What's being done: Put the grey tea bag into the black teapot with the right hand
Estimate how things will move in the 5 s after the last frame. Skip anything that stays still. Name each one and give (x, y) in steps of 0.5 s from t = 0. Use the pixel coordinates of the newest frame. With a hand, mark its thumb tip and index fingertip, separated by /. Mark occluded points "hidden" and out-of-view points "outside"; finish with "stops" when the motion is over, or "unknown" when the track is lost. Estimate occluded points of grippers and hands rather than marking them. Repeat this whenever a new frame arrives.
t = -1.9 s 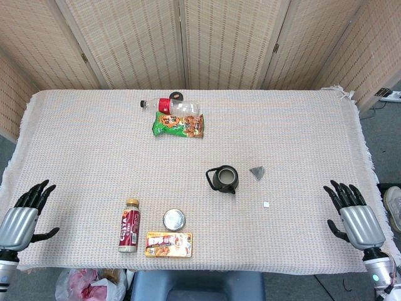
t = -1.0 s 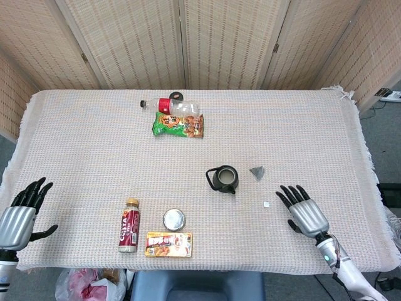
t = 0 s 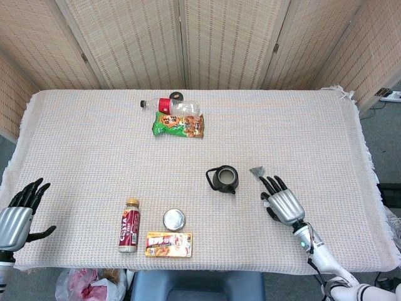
grey pyramid tea bag: (258, 172) (258, 172) (258, 172) (258, 172) (258, 172) (258, 172) (258, 172) (254, 170) (242, 156) (231, 182) (231, 168)
left robot hand: (55, 227)/(50, 184) (56, 228)/(51, 184) (56, 227)/(52, 184) (56, 226)/(53, 183) (56, 226)/(52, 183) (56, 226)/(51, 183) (57, 226)/(53, 184) (56, 225)/(52, 182) (52, 223)/(46, 180) (50, 223)/(43, 180) (49, 223)/(42, 179)
right robot hand: (267, 208)/(262, 199) (271, 209)/(266, 201) (270, 209)/(266, 201) (270, 210)/(264, 199) (269, 209)/(267, 202) (268, 208)/(269, 205) (267, 200)/(268, 197) (259, 182)/(261, 180) (247, 166)/(249, 163) (238, 158)/(240, 156) (234, 157)/(236, 155)

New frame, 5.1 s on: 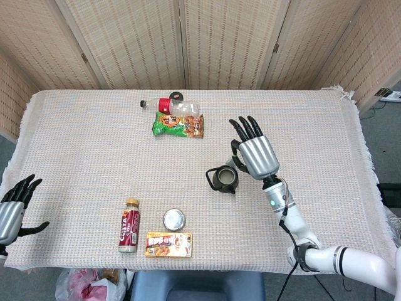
grey pyramid tea bag: (232, 163) (228, 172) (227, 175) stops
right robot hand: (233, 157)/(235, 155) (232, 161)/(234, 158) (242, 164)/(244, 161) (258, 167)/(256, 158) (264, 172)/(252, 152) (254, 184)/(242, 163) (240, 190)/(232, 174) (234, 189)/(227, 177) (233, 188)/(225, 178) (234, 189)/(226, 179) (253, 194)/(242, 178)

